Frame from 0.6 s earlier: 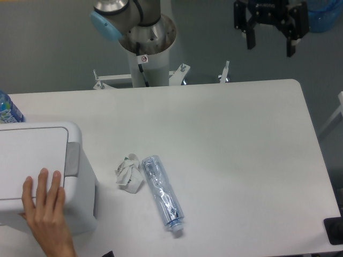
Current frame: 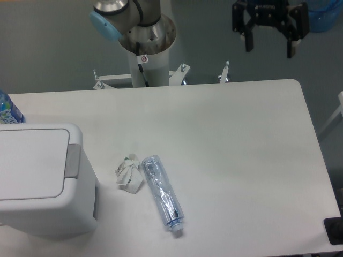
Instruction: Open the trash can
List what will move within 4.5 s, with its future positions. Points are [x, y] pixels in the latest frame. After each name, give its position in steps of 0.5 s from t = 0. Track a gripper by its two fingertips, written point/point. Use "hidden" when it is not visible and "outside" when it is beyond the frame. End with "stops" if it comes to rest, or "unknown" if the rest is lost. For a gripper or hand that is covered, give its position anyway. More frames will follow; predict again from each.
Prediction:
gripper: [294, 53]/[256, 48] [263, 78]/[221, 77] [194, 118]/[151, 119] [146, 139]/[103, 137] [125, 157]/[82, 152] [124, 161]/[81, 156] [120, 164]/[78, 159] [121, 164]/[79, 160] [121, 164]/[78, 160] [150, 158]/[103, 155]

